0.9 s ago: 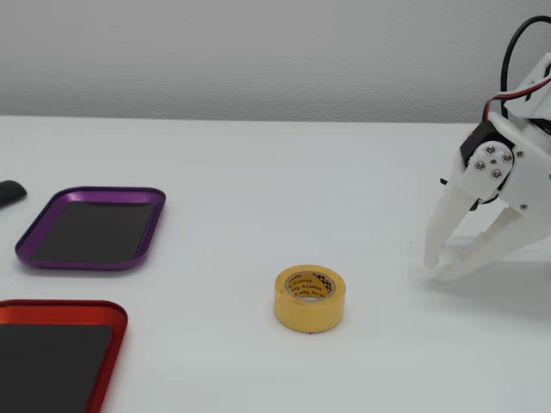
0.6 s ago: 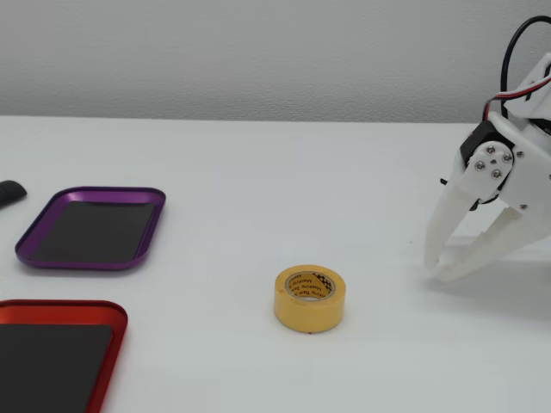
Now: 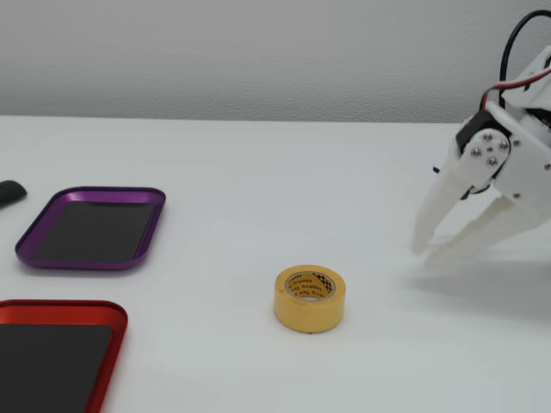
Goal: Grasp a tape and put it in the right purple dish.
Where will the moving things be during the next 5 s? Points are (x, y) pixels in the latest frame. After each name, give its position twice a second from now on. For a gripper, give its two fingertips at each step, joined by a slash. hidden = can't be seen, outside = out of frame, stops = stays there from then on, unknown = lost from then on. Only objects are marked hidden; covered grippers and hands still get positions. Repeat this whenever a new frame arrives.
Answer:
yellow tape roll: (310, 299) (310, 299) (310, 299) (310, 299) (315, 268) (320, 229) (326, 191) (296, 125) (201, 149) (154, 164) (114, 192)
white robot gripper: (417, 252)/(428, 265) (386, 216)/(410, 233) (354, 248)/(397, 257) (326, 285)/(383, 293) (326, 263)/(373, 275) (332, 228)/(364, 245) (339, 193)/(356, 214) (306, 130)/(307, 163) (213, 156)/(219, 182) (165, 170)/(177, 194) (137, 183)/(160, 203)

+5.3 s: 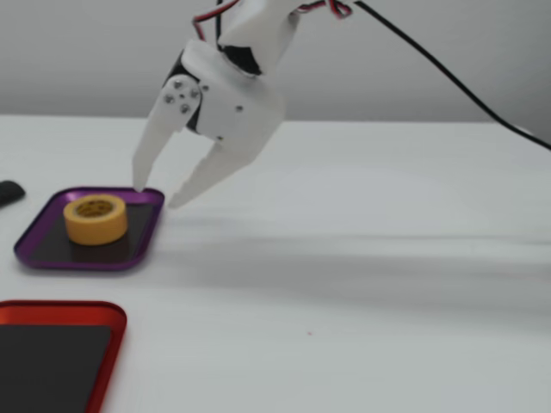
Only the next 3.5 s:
white robot gripper: (139, 189)/(171, 206) (214, 179)/(250, 207) (288, 168)/(329, 208) (363, 157)/(408, 209) (398, 241)/(433, 269) (428, 261)/(439, 272) stops

